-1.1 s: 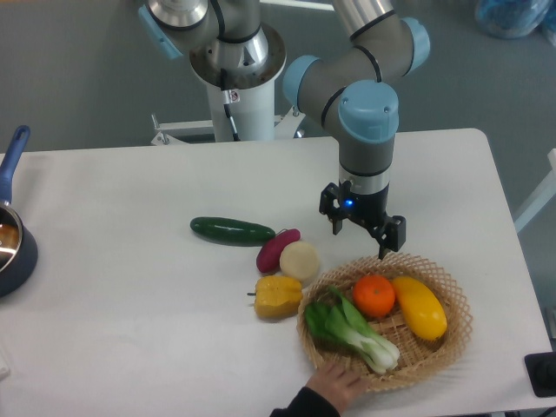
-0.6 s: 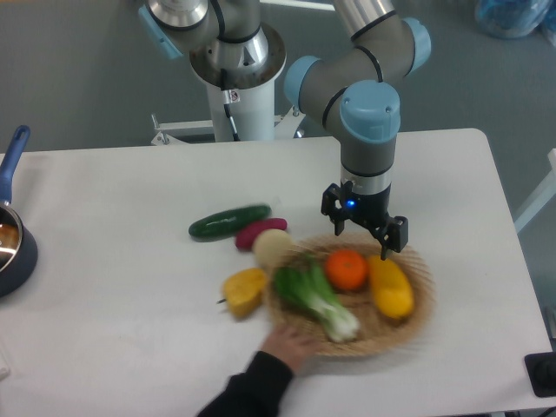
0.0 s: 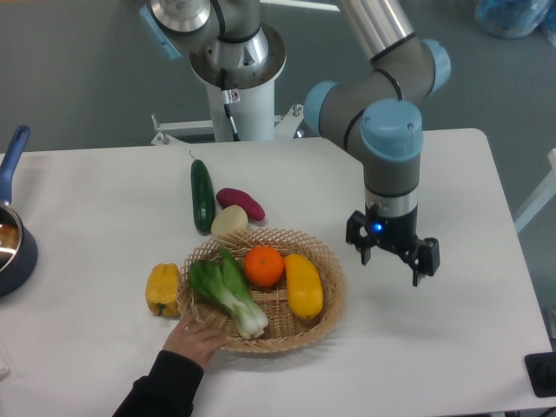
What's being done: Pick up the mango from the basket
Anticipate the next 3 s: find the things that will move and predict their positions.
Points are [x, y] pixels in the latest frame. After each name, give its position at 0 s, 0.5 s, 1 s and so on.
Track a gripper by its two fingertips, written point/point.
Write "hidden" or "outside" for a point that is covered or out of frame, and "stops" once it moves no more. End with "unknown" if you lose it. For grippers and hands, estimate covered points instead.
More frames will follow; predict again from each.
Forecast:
yellow mango: [303, 286] [302, 287] [302, 287] [302, 287] [302, 288] [301, 293] [345, 294]
gripper: [432, 277]/[384, 258] [412, 308]/[361, 291] [366, 299]/[315, 299] [345, 287]/[296, 287] [334, 285]/[288, 285] [314, 294]/[306, 294] [354, 297]/[344, 297]

